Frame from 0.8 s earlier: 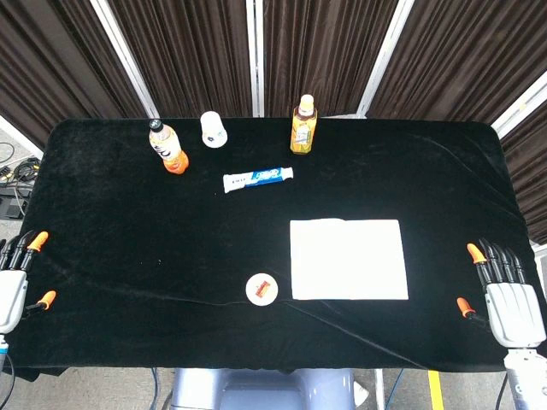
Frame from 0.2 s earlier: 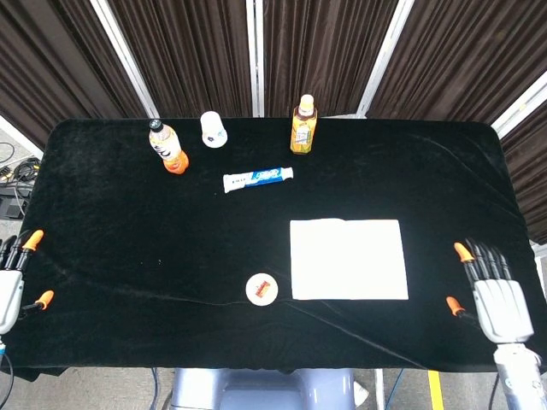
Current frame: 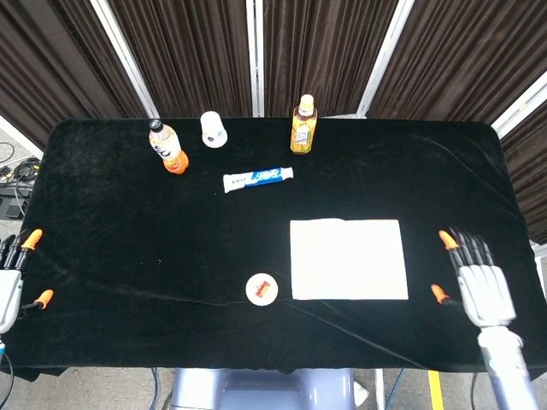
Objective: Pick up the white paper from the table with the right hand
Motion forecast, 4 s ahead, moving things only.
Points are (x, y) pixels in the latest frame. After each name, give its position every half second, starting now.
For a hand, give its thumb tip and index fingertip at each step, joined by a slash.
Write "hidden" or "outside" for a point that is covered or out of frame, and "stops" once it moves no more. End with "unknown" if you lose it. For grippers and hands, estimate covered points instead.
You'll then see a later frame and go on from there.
white paper notebook: (349, 260) (349, 260) (349, 260) (349, 260) (349, 260) (349, 259) (350, 253) (358, 241) (381, 240)
right robot hand: (433, 286)/(441, 231) (368, 278)/(374, 225) (336, 296)/(334, 243) (319, 306)/(315, 256) (315, 303)/(312, 254) (313, 300)/(311, 252) (314, 290)/(314, 246) (326, 269)/(331, 228) (380, 260)/(395, 220)

